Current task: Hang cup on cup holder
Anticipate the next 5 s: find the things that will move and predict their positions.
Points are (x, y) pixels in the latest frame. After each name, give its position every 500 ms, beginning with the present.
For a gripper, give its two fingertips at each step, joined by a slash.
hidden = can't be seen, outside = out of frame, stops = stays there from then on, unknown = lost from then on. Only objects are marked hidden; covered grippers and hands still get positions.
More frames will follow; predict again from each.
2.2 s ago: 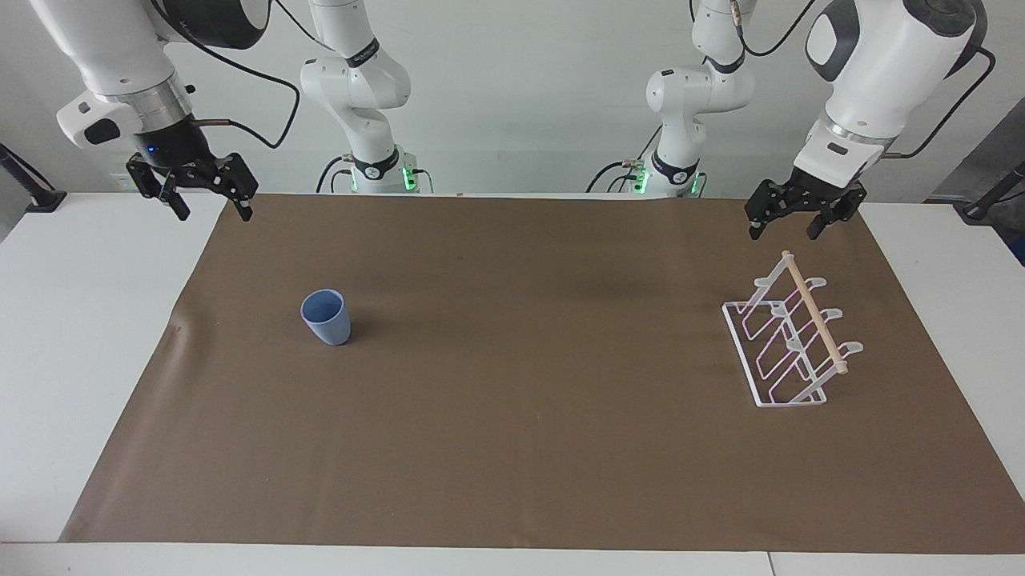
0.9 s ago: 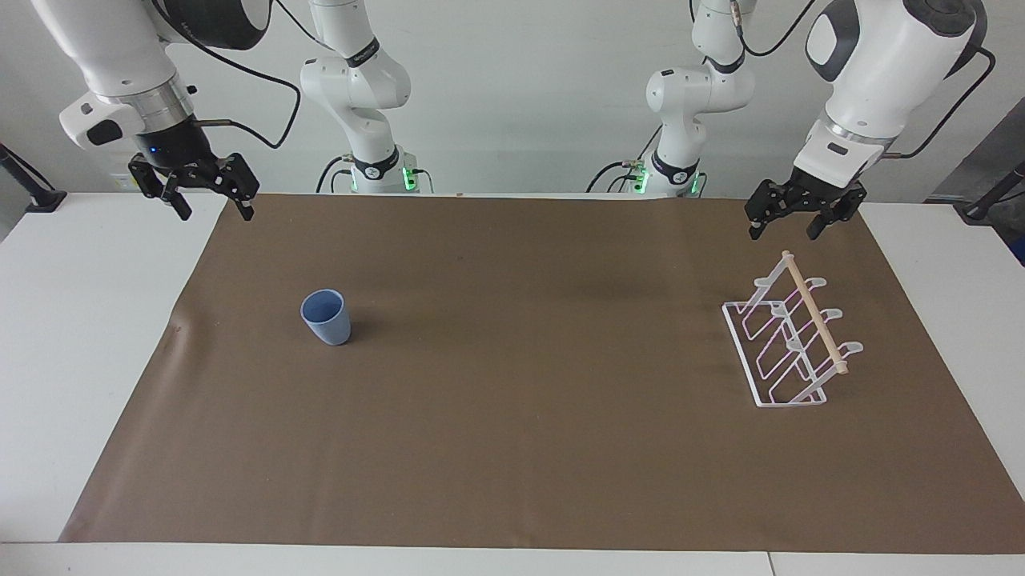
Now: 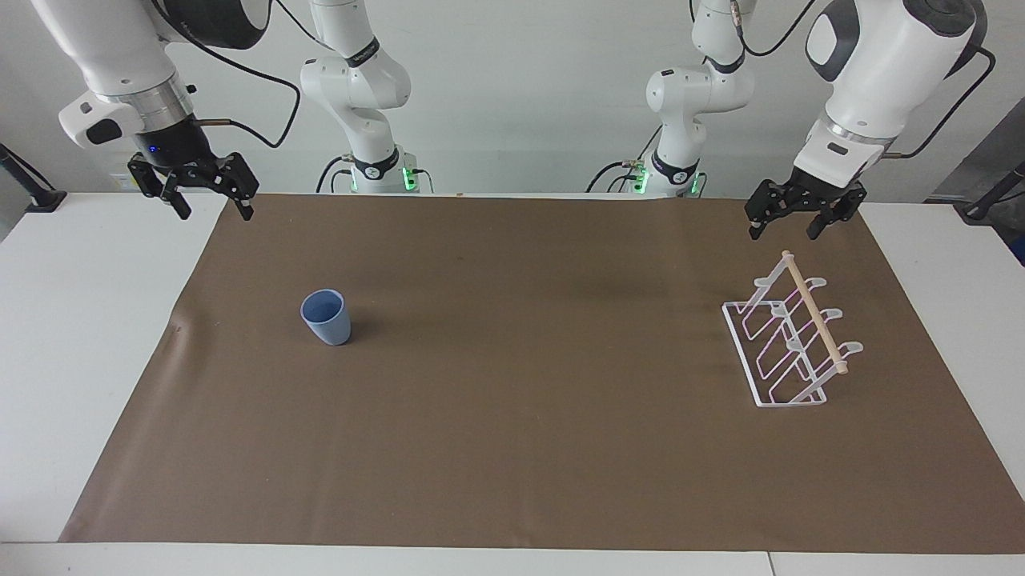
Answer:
robot's right gripper: (189, 216)/(247, 217) (204, 218)/(263, 217) (214, 232)/(271, 230) (237, 269)/(290, 268) (261, 310)/(310, 309) (274, 314)/(320, 313) (282, 310)/(327, 308) (285, 310)/(330, 308) (299, 313)/(319, 312) (309, 313)/(312, 313) (309, 313)/(312, 313)

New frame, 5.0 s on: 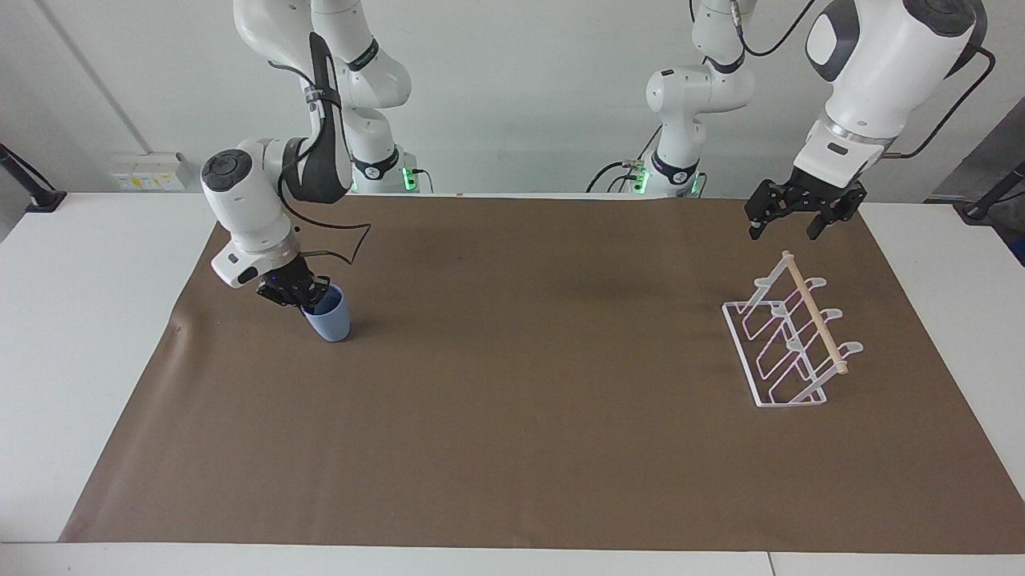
blue plastic cup: (327, 312) (319, 311) (307, 301) (302, 278) (331, 249) (368, 241) (452, 214) (523, 194) (570, 186) (598, 182) (597, 183)
robot's left gripper: (756, 236)/(811, 235) (756, 236)/(811, 235) (756, 236)/(811, 235) (754, 234)/(808, 234) (742, 219)/(792, 220) (715, 215)/(738, 203) (687, 233)/(678, 207) (653, 221)/(635, 191) (619, 216)/(604, 184) stops
robot's right gripper: (309, 313)/(311, 313) (300, 316)/(302, 316) (281, 296)/(284, 296) (279, 264)/(282, 264) (314, 254)/(316, 253) (390, 237)/(392, 236) (456, 220)/(458, 218) (526, 203)/(528, 202) (576, 198)/(578, 196) stops

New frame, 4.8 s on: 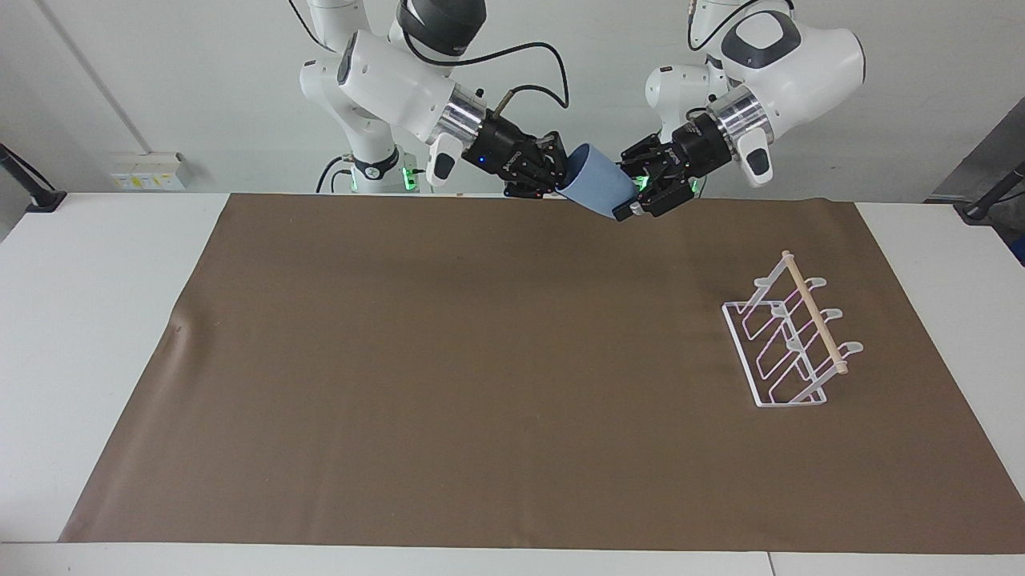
blue plastic cup: (597, 182) (597, 184) (600, 185) (637, 216) (660, 228) (706, 245) (796, 296) (833, 328) (828, 336) (809, 338) (803, 342)
robot's left gripper: (614, 215)/(602, 190) (615, 216)/(604, 192) (625, 224)/(614, 200) (660, 246)/(654, 225) (687, 251)/(691, 233) (739, 263)/(757, 246) (827, 313)/(853, 293) (845, 350)/(873, 329) (826, 356)/(854, 336) (815, 355)/(843, 336) (814, 353)/(842, 335)
robot's right gripper: (577, 197)/(579, 196) (576, 198)/(580, 195) (559, 205)/(586, 186) (541, 214)/(577, 189) (489, 249)/(533, 218) (404, 284)/(454, 258) (273, 305)/(330, 282) (246, 284)/(304, 269) (234, 243)/(293, 235) (230, 219)/(288, 216) (224, 226)/(282, 224)

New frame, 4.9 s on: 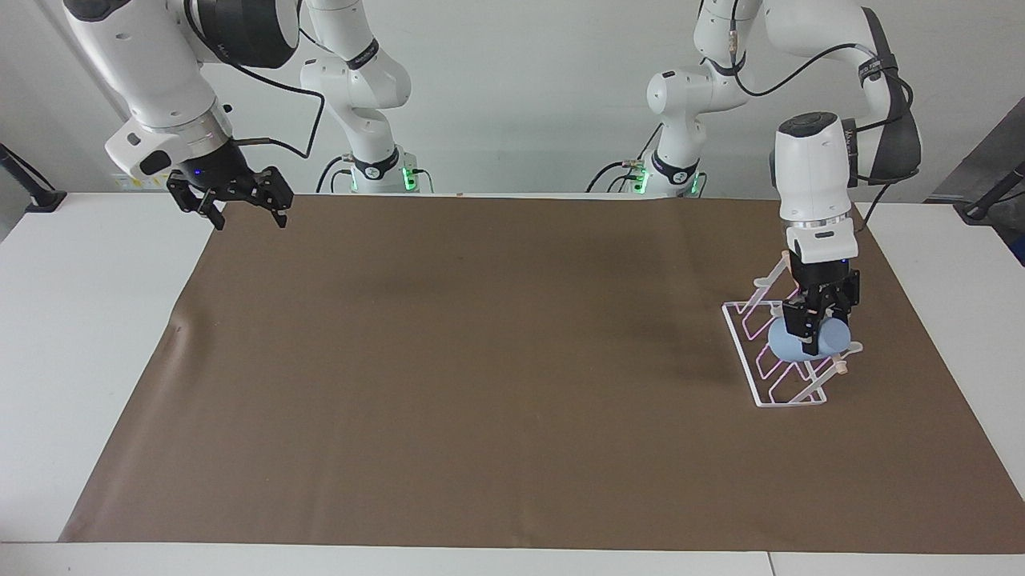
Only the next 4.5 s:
blue plastic cup: (809, 338) (786, 358) (778, 361) stops
robot's left gripper: (815, 353)/(843, 335) (811, 352)/(841, 332) (823, 349)/(859, 324) (817, 333)/(853, 307) (802, 275)/(852, 256) (784, 226)/(841, 222) (765, 215)/(822, 216) (773, 210)/(829, 210) stops

